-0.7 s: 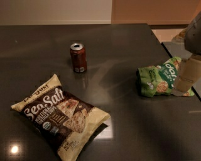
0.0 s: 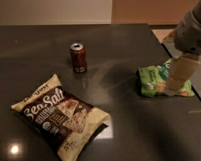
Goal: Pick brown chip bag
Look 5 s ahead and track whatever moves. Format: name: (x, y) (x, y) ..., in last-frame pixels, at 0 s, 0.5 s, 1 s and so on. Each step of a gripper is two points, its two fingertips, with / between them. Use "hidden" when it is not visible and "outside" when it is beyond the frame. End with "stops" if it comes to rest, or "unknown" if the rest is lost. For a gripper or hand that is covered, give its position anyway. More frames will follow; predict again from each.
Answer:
robot gripper: (170, 93)/(164, 43) (152, 93)/(148, 44) (135, 92)/(134, 46) (104, 98)/(107, 54) (85, 105)/(90, 63) (71, 113)/(79, 72) (57, 121)/(67, 82) (55, 127)/(64, 87) (53, 133)/(62, 92) (57, 130)/(61, 105) (59, 123)/(61, 109)

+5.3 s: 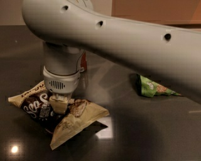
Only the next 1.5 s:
brown tortilla chip bag: (58, 111) (65, 97) (66, 82) (63, 67)
robot gripper: (60, 116)/(62, 108) (66, 99)/(68, 92) (67, 84)/(69, 78) (67, 70)/(68, 64)

